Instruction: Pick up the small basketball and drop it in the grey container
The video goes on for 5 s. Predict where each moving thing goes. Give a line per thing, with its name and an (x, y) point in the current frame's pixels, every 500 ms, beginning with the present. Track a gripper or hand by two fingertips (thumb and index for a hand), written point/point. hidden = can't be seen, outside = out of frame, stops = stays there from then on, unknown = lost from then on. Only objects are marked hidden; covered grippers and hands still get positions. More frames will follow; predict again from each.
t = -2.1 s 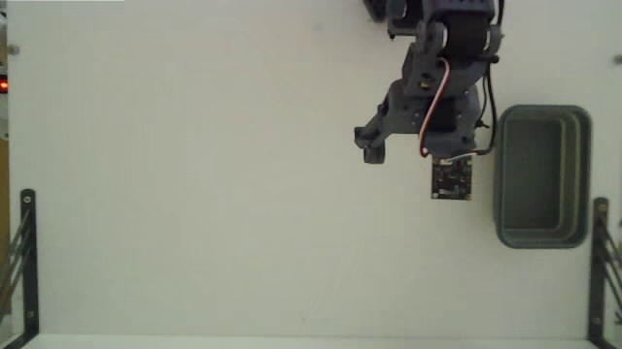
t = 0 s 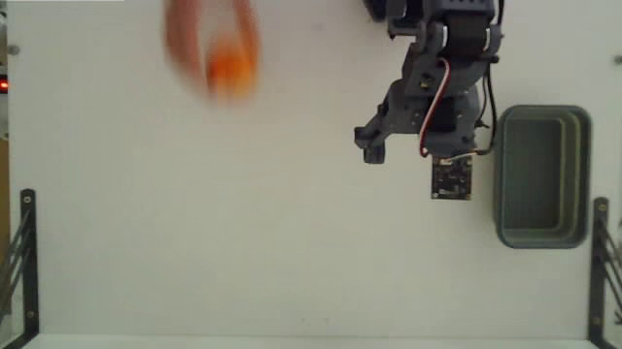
small orange basketball: (231, 70) (260, 128) (264, 99) (263, 59) (260, 53) (264, 72) (269, 91) (270, 89) (270, 81) stops
human hand: (255, 64)/(210, 94) (282, 122)/(237, 154) outside outside outside outside outside outside outside outside outside

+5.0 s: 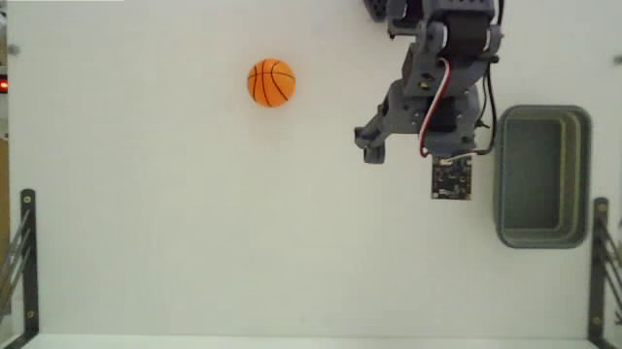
gripper: (421, 143)/(419, 65) (421, 143)/(419, 65) (421, 143)/(419, 65) (421, 143)/(419, 65) (421, 143)/(419, 65) (395, 141)/(407, 64) (357, 130)/(389, 60) (317, 105)/(369, 50) (288, 76)/(354, 37) (283, 69)/(352, 34) (283, 69)/(352, 34)

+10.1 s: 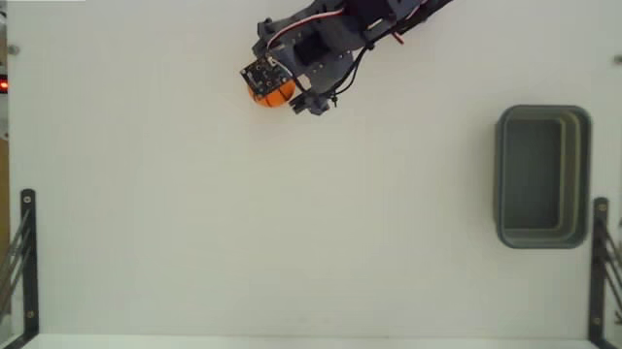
gripper: (291, 72)/(349, 41) (291, 73)/(347, 43) (290, 73)/(344, 45) (290, 74)/(341, 47) (290, 74)/(339, 48) (289, 75)/(335, 50) (289, 75)/(333, 51) (290, 74)/(334, 51) (289, 72)/(335, 47) stops

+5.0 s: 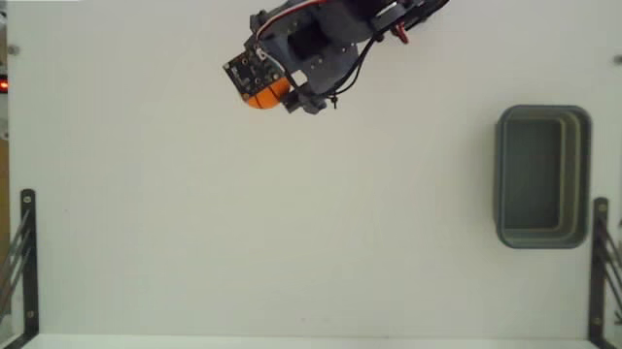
small orange basketball: (264, 83) (264, 83) (275, 101) (285, 119) (309, 138) (386, 165) (463, 191) (531, 211) (561, 205) (543, 190) (532, 176)
gripper: (283, 69)/(334, 43) (283, 69)/(334, 43) (283, 69)/(334, 43) (290, 87)/(337, 54) (323, 135)/(357, 87) (392, 185)/(401, 125) (473, 207)/(458, 145) (542, 194)/(507, 139) (571, 188)/(529, 135) (575, 186)/(515, 112) (575, 186)/(515, 112)

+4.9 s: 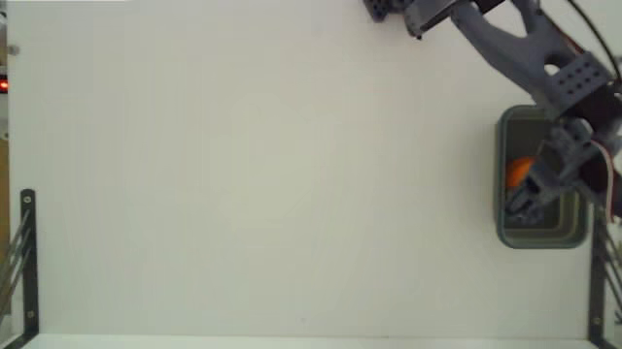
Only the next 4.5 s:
small orange basketball: (530, 179) (538, 168) (537, 167) (540, 166) (544, 165) stops
gripper: (575, 186)/(515, 112) (575, 186)/(515, 112) (575, 186)/(515, 112) (574, 186)/(515, 112) (545, 187)/(495, 109) (507, 181)/(469, 99) (464, 168)/(444, 84) (433, 152)/(426, 70) (419, 142)/(419, 62) (421, 141)/(419, 62)

